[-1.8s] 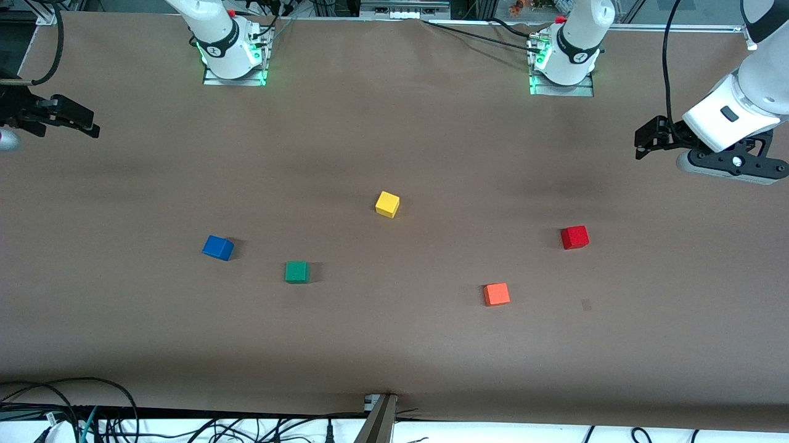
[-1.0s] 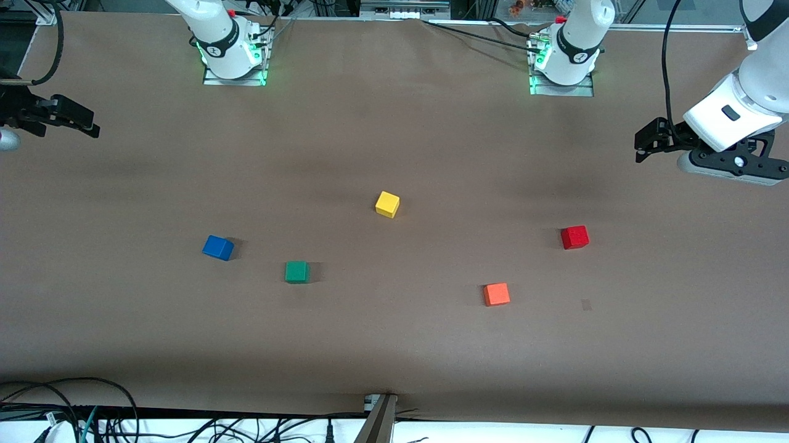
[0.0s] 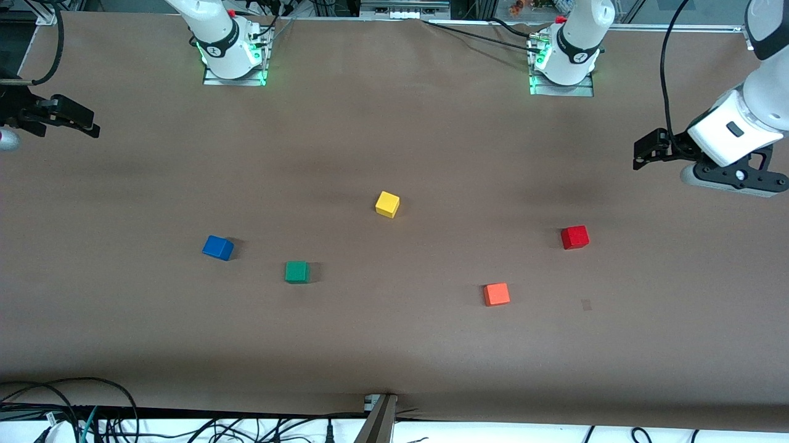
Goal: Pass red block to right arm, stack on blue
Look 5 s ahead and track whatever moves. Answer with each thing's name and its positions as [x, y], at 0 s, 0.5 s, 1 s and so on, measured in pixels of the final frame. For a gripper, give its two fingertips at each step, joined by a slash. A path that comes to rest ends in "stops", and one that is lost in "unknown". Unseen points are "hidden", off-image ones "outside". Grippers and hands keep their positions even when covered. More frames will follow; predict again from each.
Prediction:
robot's left gripper: [636, 165]/[684, 173] [637, 168]/[685, 173] [631, 170]/[678, 175] [622, 177]/[668, 182] [612, 189]/[656, 194] [598, 202]/[638, 206] [590, 202]/[629, 201] [568, 222]/[602, 220] [557, 232]/[590, 231] [555, 236]/[586, 235] [561, 239]/[580, 240]

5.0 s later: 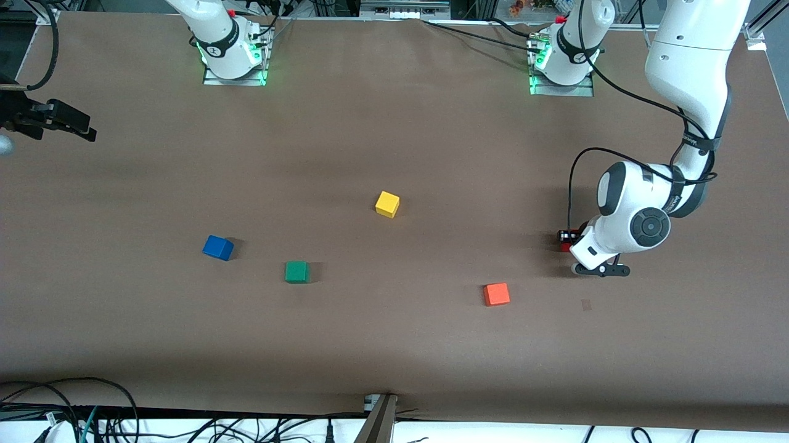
red block: [574, 237] [577, 243] [561, 245] [532, 239] [480, 221] [428, 203] [380, 186] [356, 182] [348, 184] [343, 186] [336, 189]
robot's left gripper: [561, 239]/[580, 240] [566, 241]/[586, 243] [551, 242]/[570, 244] [522, 230]/[540, 241] [479, 213]/[490, 232] [421, 186]/[421, 210] [375, 169]/[371, 195] [352, 171]/[349, 197] [346, 170]/[343, 197] [338, 174]/[336, 201] [338, 171]/[336, 204]
robot's right gripper: [44, 135]/[92, 137] [43, 135]/[91, 137] [39, 137]/[87, 140] [71, 136]/[114, 137] [157, 166]/[181, 163] [232, 197]/[240, 198] [286, 200]/[285, 205] [315, 199]/[312, 204] [337, 188]/[338, 191] [359, 190]/[361, 193] [358, 191]/[360, 193]

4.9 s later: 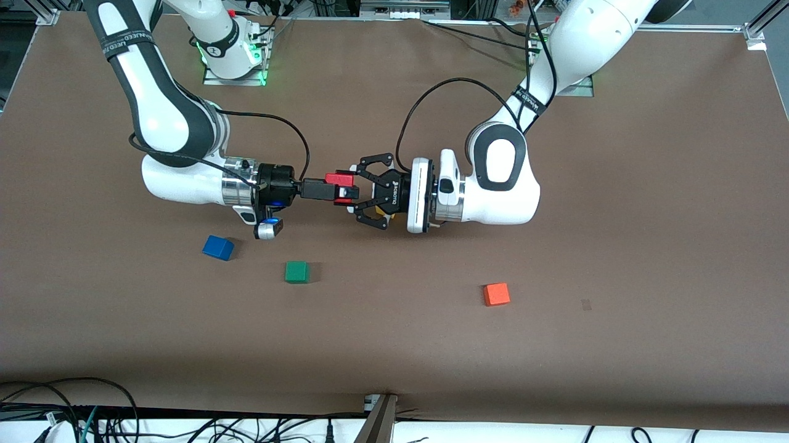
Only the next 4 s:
red block: [340, 188] [326, 190] [291, 203] [233, 222] [201, 240] [202, 248] stops
robot's left gripper: [337, 174]/[335, 201] [360, 183]/[359, 229] [457, 212]/[458, 256] [556, 220]/[568, 264] [656, 175]/[686, 215] [694, 134]/[743, 161] [699, 139]/[757, 152] [686, 133]/[746, 139] [686, 121]/[746, 124]
robot's right gripper: [359, 191]/[361, 193] [349, 192]/[350, 193] [312, 208]/[319, 207] [228, 228]/[244, 226] [196, 251]/[215, 249] [202, 254]/[221, 252] [200, 251]/[222, 249] [188, 250]/[221, 246] [125, 230]/[165, 226]

